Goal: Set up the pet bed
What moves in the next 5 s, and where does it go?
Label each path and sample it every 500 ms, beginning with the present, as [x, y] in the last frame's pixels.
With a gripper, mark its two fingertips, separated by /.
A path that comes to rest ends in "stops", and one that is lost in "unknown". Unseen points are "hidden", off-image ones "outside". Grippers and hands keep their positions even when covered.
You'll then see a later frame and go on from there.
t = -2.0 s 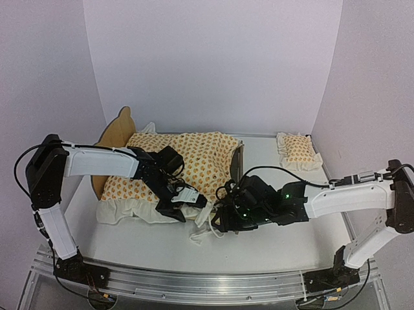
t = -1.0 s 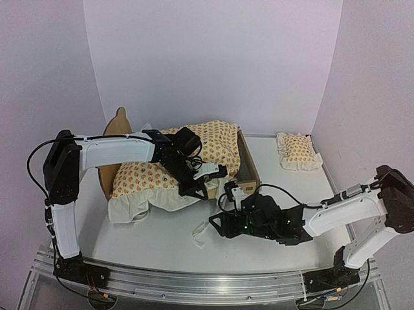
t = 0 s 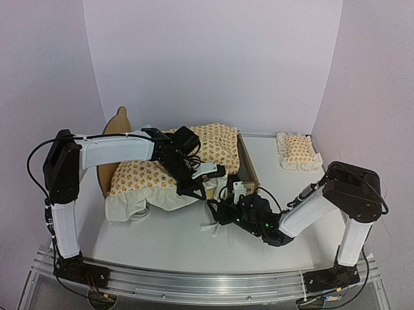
robot's left gripper: [205, 196]/[205, 198] [203, 194]/[203, 196] [202, 189]/[202, 191] [200, 185]/[200, 187] [192, 197]/[192, 198] [194, 198]/[194, 201] [207, 170]/[200, 192] [155, 155]/[158, 176] [135, 166]/[139, 187] [131, 187]/[131, 193] [139, 162]/[139, 162]
robot's right gripper: [209, 201]/[220, 199] [209, 197]/[213, 197] [216, 204]/[216, 204] [241, 220]/[242, 220] [267, 241]/[267, 241] [277, 230]/[277, 230] [261, 189]/[288, 191] [212, 177]/[234, 174] [229, 176]/[229, 176] [227, 168]/[237, 168] [184, 165]/[199, 160]

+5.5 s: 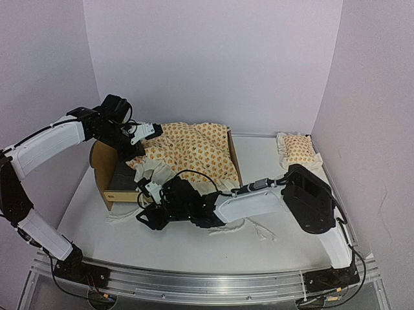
robot's left gripper: [144, 154]/[144, 154] [146, 154]/[146, 154] [147, 152]/[147, 152] [145, 140]/[148, 148] [132, 115]/[146, 130] [130, 161]/[135, 176] [134, 171]/[138, 179] [136, 170]/[136, 170] [125, 173]/[125, 173] [119, 169]/[119, 169] [123, 149]/[123, 150]
robot's right gripper: [138, 216]/[147, 209] [138, 209]/[144, 206] [139, 209]/[139, 209] [125, 182]/[125, 182] [136, 158]/[136, 158] [138, 150]/[138, 150] [134, 149]/[135, 149] [136, 165]/[150, 165] [156, 179]/[175, 168] [174, 176]/[175, 176] [189, 148]/[189, 148]

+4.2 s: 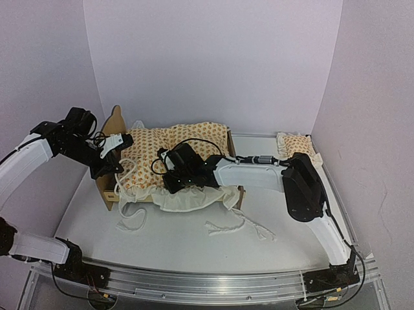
orange-patterned ruffled mattress with ties: [178, 166] [181, 163] stops
robot's left gripper: [122, 170]/[122, 170] [121, 157]/[121, 157] [118, 129]/[118, 129] [131, 153]/[131, 153] [131, 163]/[131, 163] [134, 167]/[134, 167] [137, 179]/[137, 179] [139, 161]/[140, 162] [138, 188]/[138, 188] [140, 183]/[141, 192] [144, 185]/[141, 197]
robot's right gripper: [166, 181]/[171, 178] [183, 163]/[184, 163] [190, 152]/[191, 152] [191, 154]/[191, 154] [191, 154]/[191, 154] [191, 155]/[191, 155] [191, 157]/[191, 157] [191, 159]/[192, 159] [191, 159]/[192, 159] [192, 161]/[193, 161] [193, 163]/[193, 163]

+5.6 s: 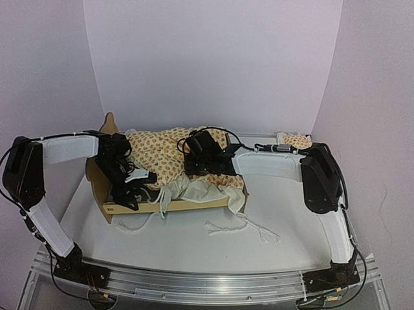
robot's left gripper: [140, 195]/[137, 209] [139, 205]/[137, 210] [140, 214]/[137, 219] [147, 200]/[140, 211] [148, 189]/[143, 199] [141, 188]/[140, 195] [139, 197]/[139, 198] [138, 203]/[138, 204] [145, 205]/[142, 211] [151, 193]/[145, 202] [145, 207]/[140, 217]

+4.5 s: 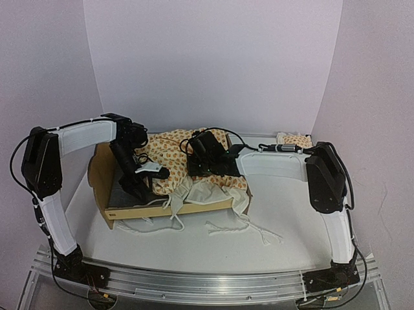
wooden pet bed frame: [165, 174] [165, 172] [167, 171] [171, 168] [174, 165] [174, 164] [174, 162] stops
orange-patterned ruffled mattress with ties: [186, 166] [186, 167] [186, 167] [189, 163] [191, 160] [191, 159] [191, 156] stops
robot's left gripper: [151, 193]/[145, 202] [146, 206]/[141, 216] [141, 206]/[141, 209] [148, 198]/[148, 200] [149, 198]/[149, 200] [150, 197]/[150, 199] [151, 194]/[151, 195] [151, 190]/[151, 191] [152, 179]/[152, 188] [143, 190]/[138, 201] [152, 244]/[141, 255]
robot's right gripper: [195, 164]/[195, 164] [187, 166]/[194, 165] [170, 169]/[187, 163] [144, 239]/[151, 230] [140, 214]/[152, 206] [145, 210]/[155, 206] [150, 219]/[151, 219] [129, 251]/[130, 251] [130, 230]/[130, 230] [160, 249]/[160, 249] [174, 242]/[174, 242]

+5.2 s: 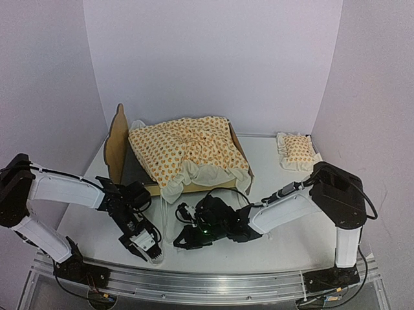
robot's left gripper: [159, 249]/[147, 259] [154, 251]/[153, 251] [146, 216]/[146, 217] [148, 213]/[148, 213] [151, 207]/[151, 208] [157, 205]/[157, 206] [162, 206]/[162, 207] [165, 214]/[165, 214] [174, 217]/[174, 217] [173, 212]/[173, 212] [174, 213]/[174, 213]
robot's right gripper: [175, 244]/[175, 244] [175, 246]/[175, 246] [164, 235]/[176, 233] [165, 210]/[173, 210] [167, 208]/[167, 208] [162, 207]/[163, 207] [166, 212]/[166, 212] [166, 213]/[166, 213] [179, 223]/[186, 223] [183, 212]/[188, 212] [174, 208]/[179, 209]

